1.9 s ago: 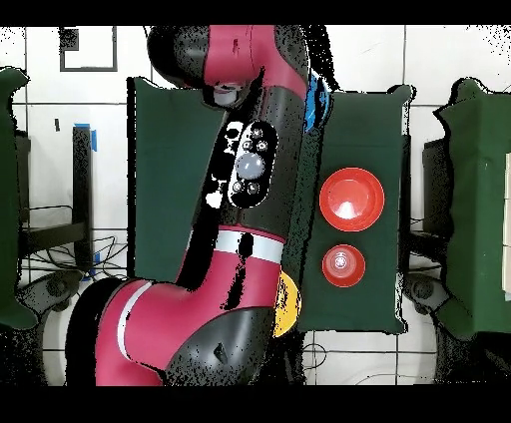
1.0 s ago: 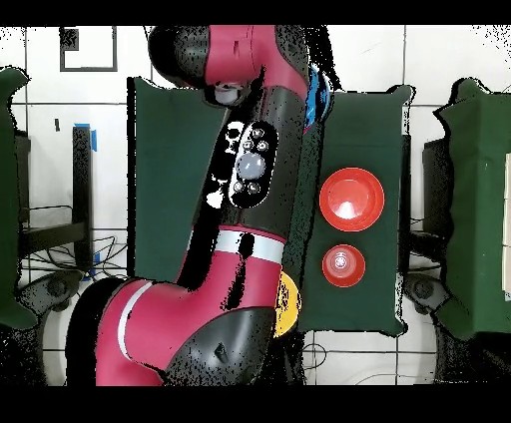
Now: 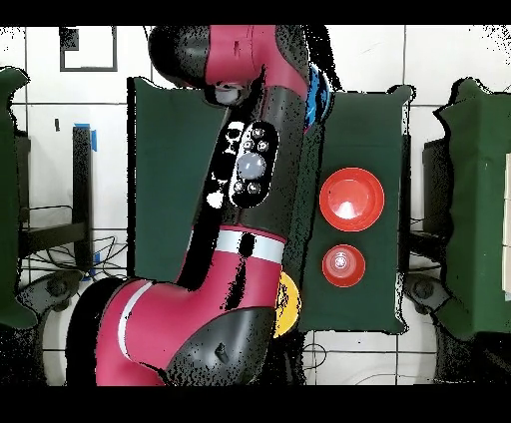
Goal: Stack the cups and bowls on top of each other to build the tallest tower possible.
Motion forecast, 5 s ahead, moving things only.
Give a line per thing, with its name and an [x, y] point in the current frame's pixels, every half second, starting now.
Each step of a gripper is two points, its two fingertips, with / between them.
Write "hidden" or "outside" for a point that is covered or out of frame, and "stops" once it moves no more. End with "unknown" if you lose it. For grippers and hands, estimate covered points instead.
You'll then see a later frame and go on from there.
gripper: [263, 91]/[265, 91] [265, 91]/[267, 91] [270, 92]/[272, 91] [271, 91]/[273, 91] [271, 91]/[273, 91] [271, 91]/[273, 91] [271, 92]/[273, 92] [271, 92]/[273, 92] [271, 92]/[273, 92] [271, 92]/[273, 92] [263, 93]/[281, 91]

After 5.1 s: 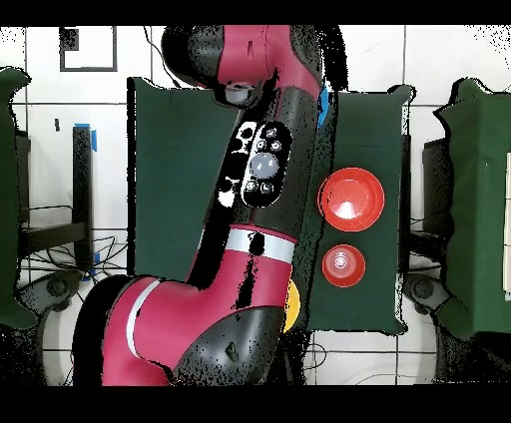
gripper: [263, 93]/[281, 91] [263, 93]/[281, 91] [263, 93]/[281, 91] [263, 93]/[281, 91] [263, 94]/[281, 93] [264, 94]/[281, 93] [268, 94]/[276, 93] [271, 94]/[272, 94] [271, 96]/[272, 96] [271, 100]/[272, 100] [271, 100]/[271, 100]

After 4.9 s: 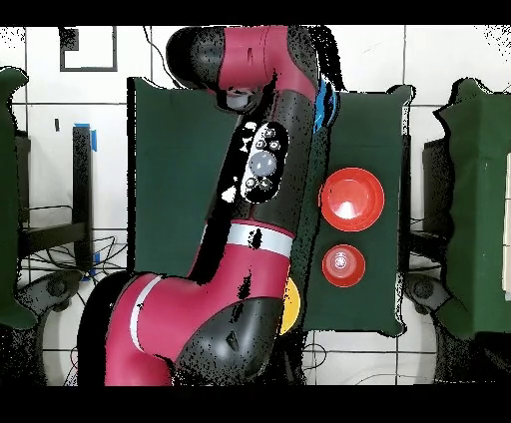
gripper: [271, 100]/[271, 100] [270, 100]/[271, 100] [270, 99]/[270, 99] [270, 99]/[270, 99] [270, 100]/[270, 99] [268, 100]/[272, 99] [262, 101]/[278, 99] [262, 100]/[278, 99] [261, 103]/[278, 101] [254, 112]/[272, 111] [251, 113]/[268, 112]

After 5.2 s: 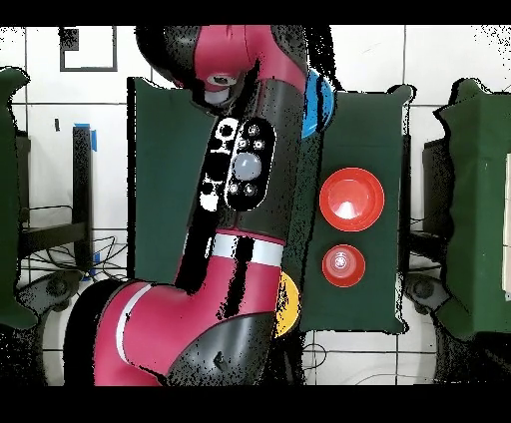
gripper: [249, 113]/[266, 111] [240, 110]/[259, 108] [236, 120]/[257, 119] [278, 154]/[300, 157] [333, 190]/[356, 198] [362, 201]/[384, 210] [376, 201]/[398, 210] [393, 199]/[414, 207] [399, 200]/[419, 206] [393, 191]/[413, 197] [383, 190]/[400, 195]

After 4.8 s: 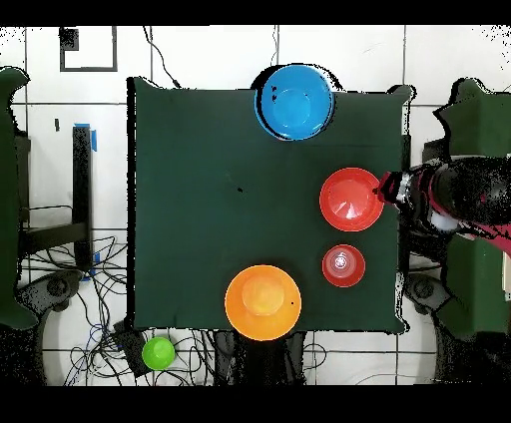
gripper: [387, 190]/[405, 195] [376, 187]/[392, 191] [362, 178]/[378, 181] [347, 181]/[361, 183] [348, 183]/[362, 183] [358, 178]/[372, 176] [366, 175]/[379, 172] [362, 184]/[375, 182] [366, 191]/[379, 189] [372, 192]/[385, 190] [381, 193]/[394, 189]

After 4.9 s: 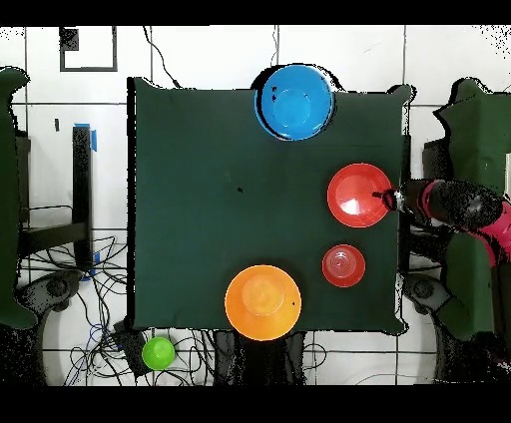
gripper: [378, 193]/[391, 189] [392, 191]/[406, 187] [396, 190]/[410, 186] [391, 193]/[405, 189] [384, 197]/[397, 193] [372, 198]/[385, 195] [360, 202]/[372, 198] [359, 199]/[371, 195] [375, 193]/[387, 189] [384, 191]/[397, 186] [382, 188]/[395, 184]

